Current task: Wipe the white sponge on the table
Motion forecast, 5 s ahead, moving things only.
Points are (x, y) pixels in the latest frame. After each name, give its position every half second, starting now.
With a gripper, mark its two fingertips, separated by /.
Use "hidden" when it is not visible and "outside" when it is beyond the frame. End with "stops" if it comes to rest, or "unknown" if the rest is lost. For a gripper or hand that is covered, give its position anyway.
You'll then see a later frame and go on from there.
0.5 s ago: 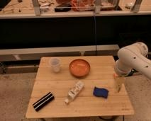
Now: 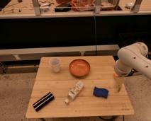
robot's right gripper: (117, 87)/(112, 70) (117, 87)/(112, 70) (117, 87)/(112, 70) (113, 90)/(107, 73) (110, 92)/(102, 76) (107, 93)/(99, 78) (105, 93)/(97, 79) (103, 94)/(95, 79) (102, 94)/(94, 79) (101, 94)/(94, 79) (100, 94)/(94, 80)

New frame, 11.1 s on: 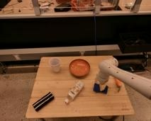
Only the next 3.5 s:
robot's right gripper: (100, 90)/(95, 83) (100, 90)/(95, 83) (101, 91)/(94, 82) (101, 92)/(92, 80) (102, 92)/(93, 80) (102, 93)/(94, 79) (102, 97)/(96, 83) (102, 97)/(97, 85)

